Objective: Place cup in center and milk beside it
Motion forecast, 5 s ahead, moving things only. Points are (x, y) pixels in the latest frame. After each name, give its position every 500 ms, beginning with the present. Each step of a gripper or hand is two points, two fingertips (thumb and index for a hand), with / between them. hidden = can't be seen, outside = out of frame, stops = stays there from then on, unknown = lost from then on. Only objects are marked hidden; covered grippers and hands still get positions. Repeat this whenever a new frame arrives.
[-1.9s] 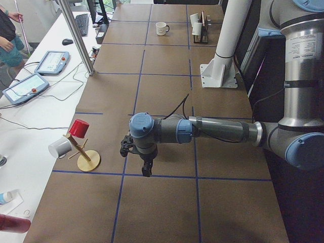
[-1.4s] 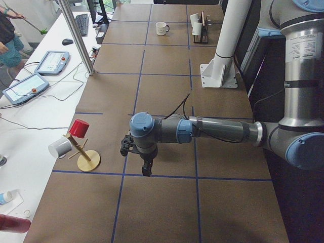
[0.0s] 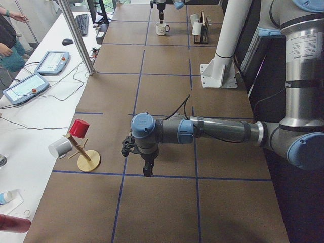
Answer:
white mug with dark handle: (162, 29) (162, 29) (162, 29) (156, 40) (150, 51) (148, 60) (149, 65) stops
human hand on the left: (12, 51)/(10, 55) (21, 52)/(19, 56) (29, 52)/(28, 57) (28, 56)/(26, 60) (26, 59)/(24, 63) (25, 62)/(23, 66) (24, 63)/(22, 67) stops
human hand on the right: (25, 17)/(28, 21) (19, 17)/(20, 21) (12, 18)/(13, 21) outside outside outside outside outside outside outside outside
robot's left gripper: (151, 174)/(155, 156) (151, 174)/(155, 156) (151, 174)/(155, 156) (150, 172)/(154, 155) (150, 169)/(154, 151) (150, 167)/(155, 150) (150, 167)/(155, 150) (150, 167)/(155, 150) (148, 164)/(153, 147) (136, 157)/(143, 141) (132, 152)/(140, 136)
robot's right gripper: (162, 23)/(161, 18) (162, 27)/(161, 23) (162, 29)/(161, 27) (156, 31)/(156, 30) (150, 46)/(150, 46) (150, 59)/(150, 59) (152, 63)/(152, 63) (149, 64)/(152, 60) (145, 54)/(149, 48) (142, 32)/(144, 26) (149, 12)/(148, 7)

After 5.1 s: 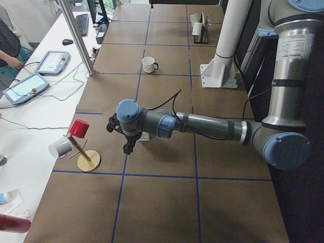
blue and white milk carton: (143, 127) (143, 127) (143, 127) (143, 127) (143, 126) (142, 125) (144, 107) (145, 82) (147, 69) stops
human hand on the left: (23, 65)/(21, 69) (23, 62)/(21, 66) (23, 60)/(20, 64) (22, 57)/(20, 61) (21, 52)/(19, 56) (19, 46)/(17, 51) stops
robot's left gripper: (131, 151)/(140, 135) (127, 140)/(135, 125) (128, 125)/(132, 111) (136, 125)/(138, 112) (140, 128)/(142, 115) (141, 126)/(143, 118) (137, 104)/(138, 99) (144, 73)/(144, 70) (146, 64)/(146, 60) (147, 66)/(148, 61) (142, 63)/(144, 55)
robot's right gripper: (154, 8)/(152, 3) (165, 3)/outside stops

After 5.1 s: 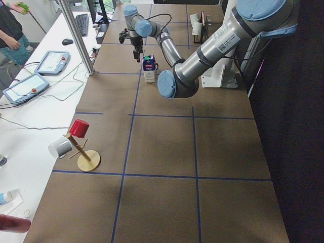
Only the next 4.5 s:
robot's left gripper: (139, 63)/(142, 54) (129, 78)/(134, 69) (124, 121)/(133, 108) (146, 163)/(152, 146) (154, 177)/(160, 160) stops

